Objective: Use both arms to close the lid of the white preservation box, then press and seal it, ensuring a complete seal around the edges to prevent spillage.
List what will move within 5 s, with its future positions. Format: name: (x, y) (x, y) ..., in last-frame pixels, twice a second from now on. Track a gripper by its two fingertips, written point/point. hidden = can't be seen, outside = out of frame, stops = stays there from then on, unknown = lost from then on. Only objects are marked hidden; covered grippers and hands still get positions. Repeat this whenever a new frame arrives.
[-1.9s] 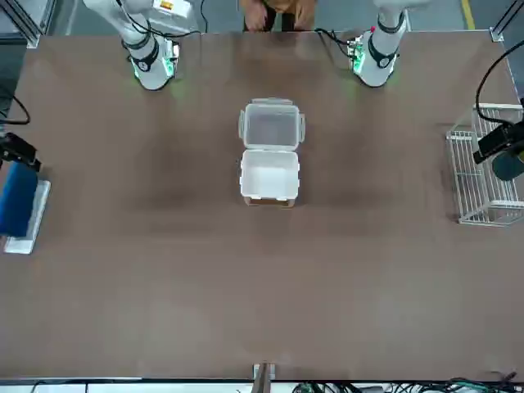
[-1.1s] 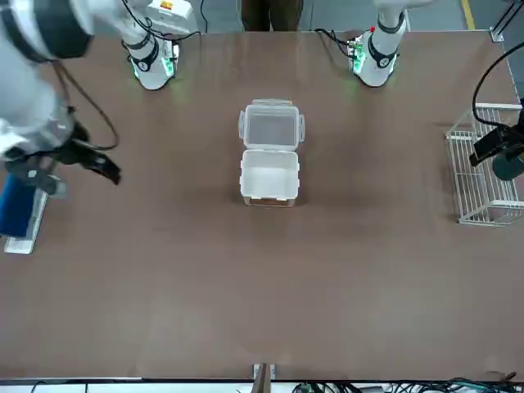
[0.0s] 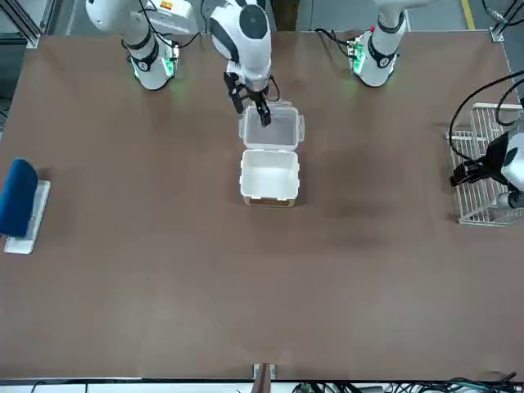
white hinged-lid preservation box: (270, 153) (270, 153) (270, 154) (270, 154) (270, 155) (270, 154) (271, 153) (271, 152) (270, 167) (270, 172) (270, 174)
left gripper: (264, 126)/(269, 124) (268, 120)/(273, 118) (273, 115)/(278, 113) (272, 113)/(278, 112) (272, 111)/(277, 111) (271, 110)/(277, 109) (270, 109)/(276, 109) (269, 109)/(275, 108) (264, 146)/(272, 146) (263, 174)/(271, 173) (264, 188)/(271, 187)
right gripper: (450, 179)/(453, 186) (449, 180)/(452, 188) (436, 184)/(438, 192) (435, 186)/(438, 194) (435, 188)/(437, 196) (431, 190)/(433, 197) (426, 191)/(428, 199) (421, 193)/(423, 201) (420, 197)/(423, 205) (408, 200)/(411, 208) (391, 200)/(393, 207)

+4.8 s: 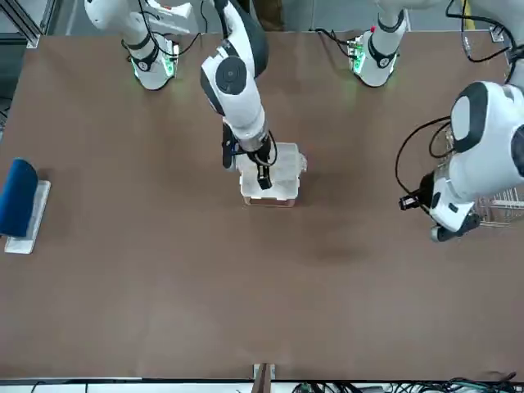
right gripper: (400, 202)/(402, 210) (378, 196)/(380, 203) (356, 189)/(358, 196) (338, 184)/(340, 190) (321, 179)/(323, 185) (305, 175)/(307, 180) (299, 174)/(300, 179) stops

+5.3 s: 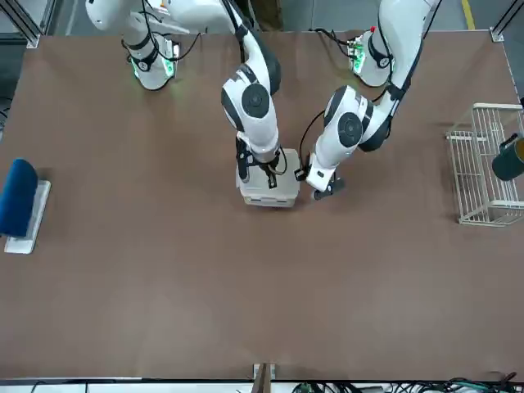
left gripper: (269, 188)/(276, 188) (269, 188)/(276, 188) (269, 188)/(276, 188) (266, 188)/(273, 188) (254, 178)/(260, 176) (216, 191)/(220, 187) (216, 174)/(216, 170) (226, 171)/(226, 167) (233, 171)/(233, 166) (237, 170)/(237, 166) (240, 170)/(240, 166)
right gripper: (296, 173)/(297, 178) (294, 174)/(296, 179) (293, 174)/(295, 179) (298, 174)/(300, 179) (307, 182)/(310, 187) (290, 174)/(293, 179) (255, 168)/(259, 174) (242, 168)/(244, 174) (240, 172)/(243, 177) stops

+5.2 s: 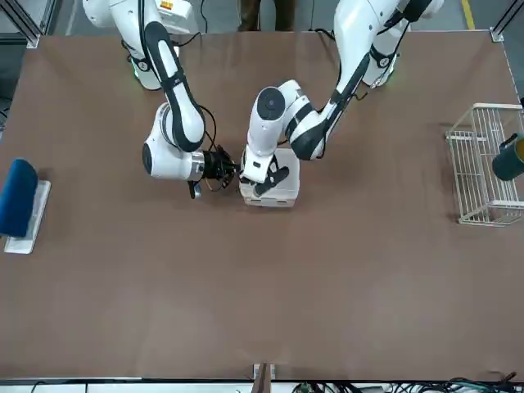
left gripper: (242, 170)/(242, 166) (243, 172)/(243, 168) (242, 173)/(242, 169) (220, 186)/(219, 181) (220, 205)/(218, 200) (251, 218)/(247, 214) (261, 216)/(257, 212) (266, 210)/(262, 207) (271, 206)/(267, 203) stops
right gripper: (240, 174)/(242, 180) (240, 174)/(242, 180) (241, 177)/(244, 183) (256, 182)/(258, 187) (269, 183)/(272, 188) (274, 182)/(277, 187) stops

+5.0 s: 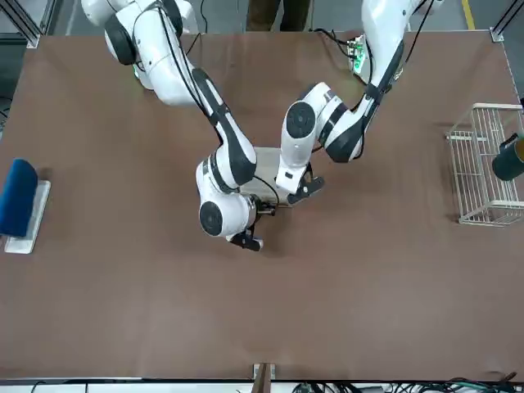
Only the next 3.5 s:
left gripper: (273, 207)/(269, 205) (274, 205)/(270, 203) (275, 204)/(271, 201) (218, 223)/(217, 218) (161, 242)/(163, 235) (122, 233)/(125, 225) (94, 206)/(98, 198) (66, 178)/(70, 171)
right gripper: (275, 179)/(278, 183) (275, 178)/(278, 183) (275, 177)/(278, 182) (306, 179)/(310, 184) (336, 180)/(342, 187) (363, 170)/(368, 177) (385, 153)/(390, 160) (408, 135)/(412, 143)

